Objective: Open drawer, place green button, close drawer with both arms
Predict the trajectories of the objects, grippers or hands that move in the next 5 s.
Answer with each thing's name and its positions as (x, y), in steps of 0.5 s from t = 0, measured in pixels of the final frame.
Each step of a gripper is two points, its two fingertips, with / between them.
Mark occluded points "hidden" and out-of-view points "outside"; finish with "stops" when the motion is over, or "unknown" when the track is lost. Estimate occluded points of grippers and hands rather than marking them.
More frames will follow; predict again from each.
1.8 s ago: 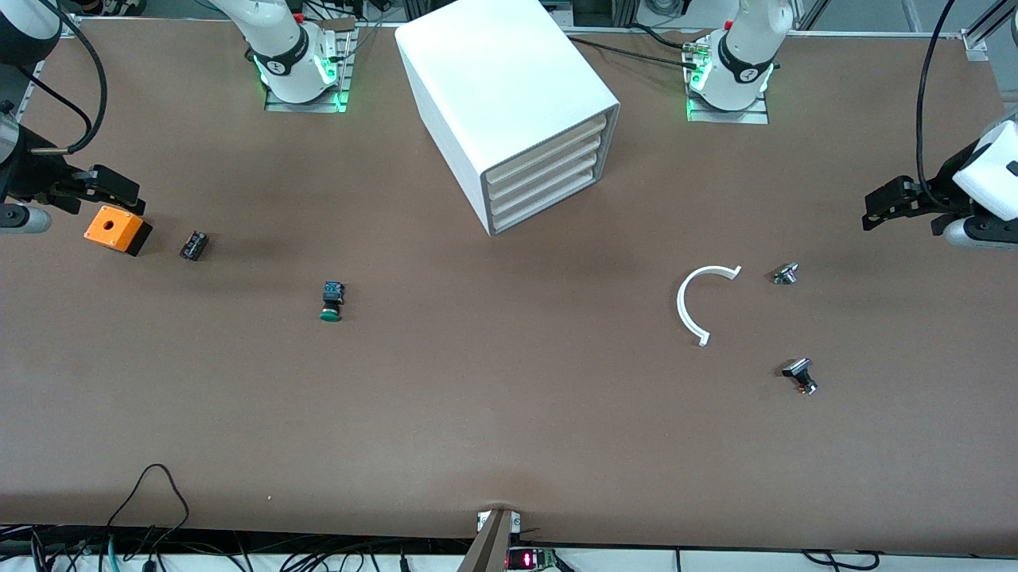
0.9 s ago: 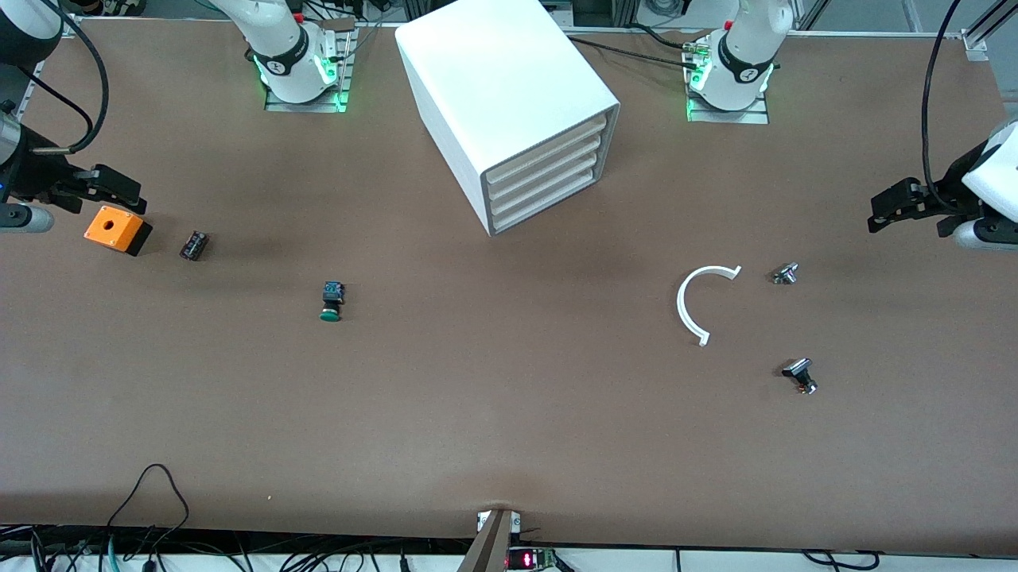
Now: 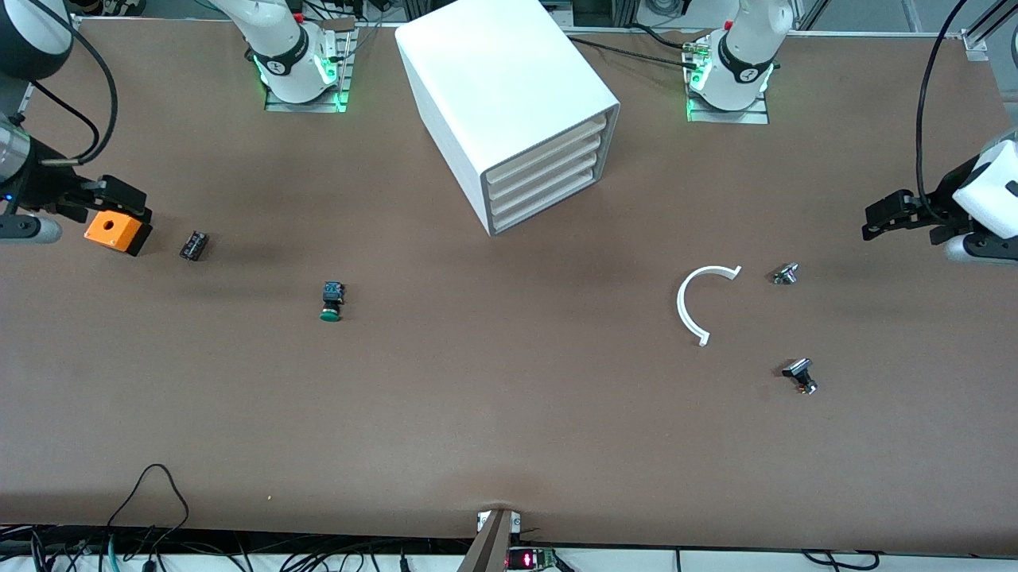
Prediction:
white drawer: (520, 148) (520, 148) (520, 148) (520, 148) (520, 148) (520, 148) (520, 148) (520, 148) (538, 172) (567, 213) (569, 219)
robot's left gripper: (866, 234)/(929, 238) (829, 252)/(884, 257) (711, 258)/(748, 265) (589, 233)/(614, 237) (546, 192)/(566, 198) (546, 185)/(553, 188) (544, 179)/(560, 185) (544, 176)/(555, 179) (559, 193)/(566, 196) (604, 246)/(611, 248) (618, 269)/(637, 273)
robot's right gripper: (88, 217)/(147, 219) (115, 253)/(171, 253) (148, 268)/(201, 266) (172, 274)/(223, 271) (219, 286)/(269, 280) (246, 299)/(291, 294) (296, 298)/(339, 297) (308, 301)/(349, 301) (311, 295)/(349, 296) (325, 289)/(356, 288) (342, 293)/(359, 292)

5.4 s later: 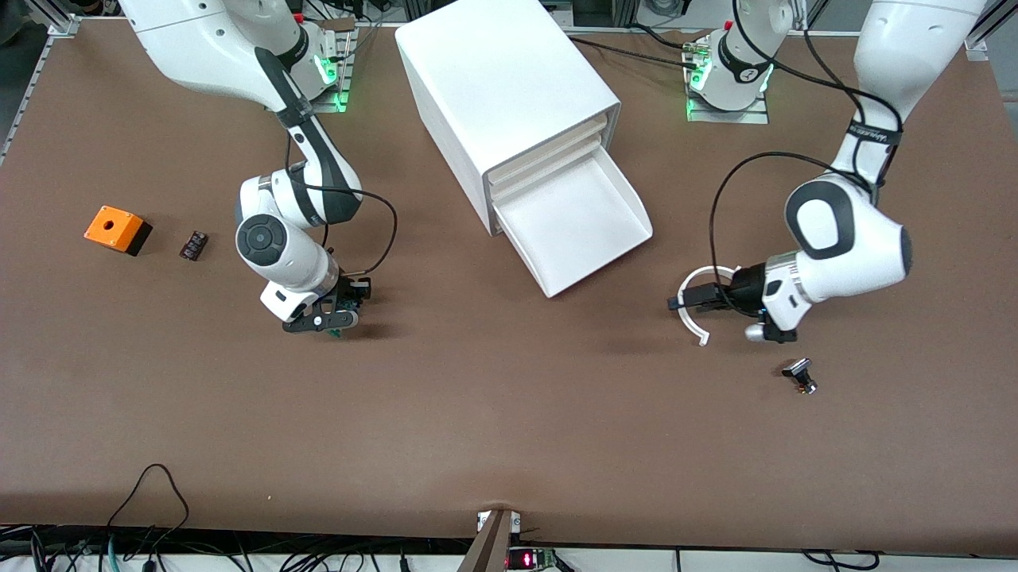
green push button: (339, 315) (365, 339) (449, 313) (523, 277) (571, 245) (570, 229) (573, 232) stops
robot's left gripper: (671, 306)/(696, 309) (769, 292)/(812, 307) (861, 232)/(924, 238) (860, 224)/(923, 226) (861, 224)/(924, 226) (861, 224)/(924, 225) (861, 224)/(924, 225) (861, 224)/(924, 225) (862, 226)/(926, 227) (857, 232)/(919, 234) (823, 235)/(881, 239)
robot's right gripper: (341, 302)/(358, 300) (355, 325)/(372, 315) (433, 304)/(445, 289) (499, 281)/(502, 264) (556, 255)/(552, 239) (548, 246)/(539, 232) (554, 240)/(544, 227) (554, 243)/(545, 230) (569, 252)/(549, 218) (555, 273)/(553, 235) (505, 307)/(526, 267)

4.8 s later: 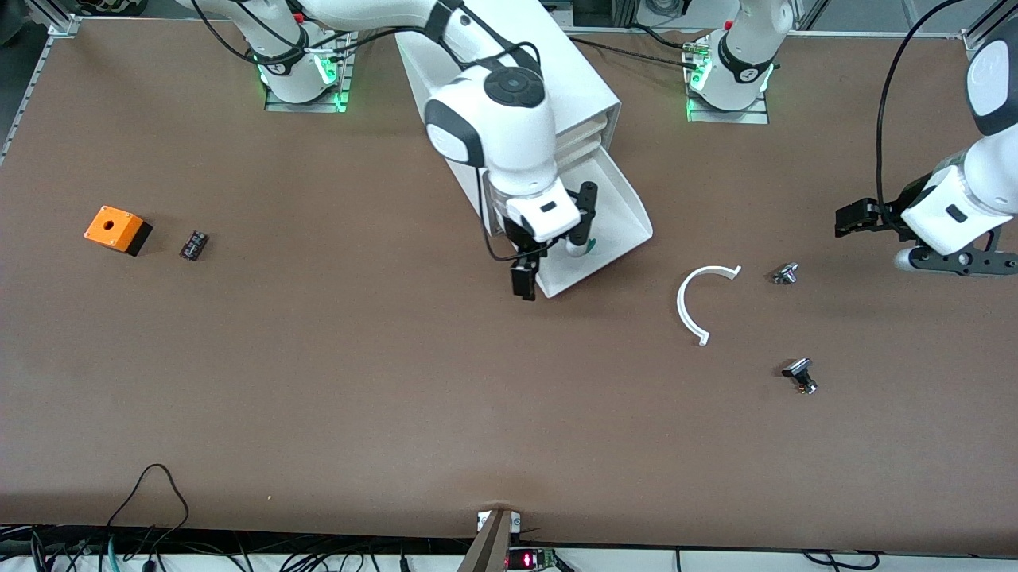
white drawer: (569, 219) (569, 219) (569, 219) (569, 219) (569, 219) (555, 198) (537, 172) (520, 148) stops
robot's left gripper: (838, 231)/(897, 235) (774, 258)/(827, 253) (679, 287)/(722, 273) (616, 287)/(652, 270) (606, 287)/(640, 270) (587, 273)/(621, 257) (558, 239)/(594, 227) (533, 206)/(570, 196) (538, 216)/(574, 205) (651, 289)/(688, 273) (777, 241)/(830, 229)
robot's right gripper: (529, 298)/(540, 258) (448, 314)/(488, 282) (371, 279)/(425, 282) (263, 269)/(319, 291) (127, 270)/(188, 289) (42, 240)/(107, 252) (24, 230)/(87, 239) (18, 215)/(84, 225) (19, 222)/(83, 232) (27, 225)/(91, 232) (35, 226)/(99, 231)

